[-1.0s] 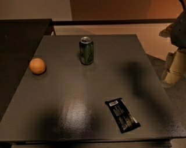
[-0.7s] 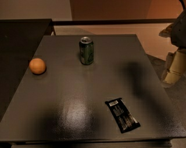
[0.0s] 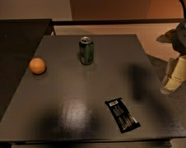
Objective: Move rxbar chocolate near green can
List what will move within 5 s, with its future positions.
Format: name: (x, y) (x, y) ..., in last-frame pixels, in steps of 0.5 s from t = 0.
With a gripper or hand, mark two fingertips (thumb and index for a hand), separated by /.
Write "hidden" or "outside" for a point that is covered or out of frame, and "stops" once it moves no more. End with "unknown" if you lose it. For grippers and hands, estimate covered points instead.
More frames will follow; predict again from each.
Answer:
black rxbar chocolate bar: (122, 115) (122, 115) (122, 115) (122, 115) (122, 115) (122, 115) (122, 115) (122, 114) (121, 112) (121, 100) (119, 86)
robot gripper: (157, 40)/(162, 92) (146, 52)/(156, 107) (131, 67)/(147, 128) (122, 75)/(138, 137) (116, 81)/(132, 142) (115, 84)/(132, 143) (115, 89)/(130, 140) (115, 94)/(127, 134) (116, 98)/(124, 124) (117, 90)/(122, 110) (116, 79)/(119, 95)
human hand on the left: outside outside outside outside outside (27, 5)/(25, 8) (61, 5)/(60, 8) (101, 9)/(99, 12) (118, 22)/(115, 25) (179, 14)/(174, 17) outside

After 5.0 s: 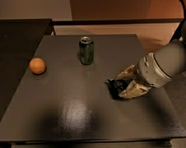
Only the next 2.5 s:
black rxbar chocolate bar: (119, 86) (114, 79) (109, 72) (104, 67) (102, 66) (101, 66)
robot gripper: (116, 79)/(119, 95) (111, 72)/(113, 84) (107, 65)/(107, 73) (103, 60)/(102, 65) (100, 60)/(99, 64) (99, 60)/(98, 64)

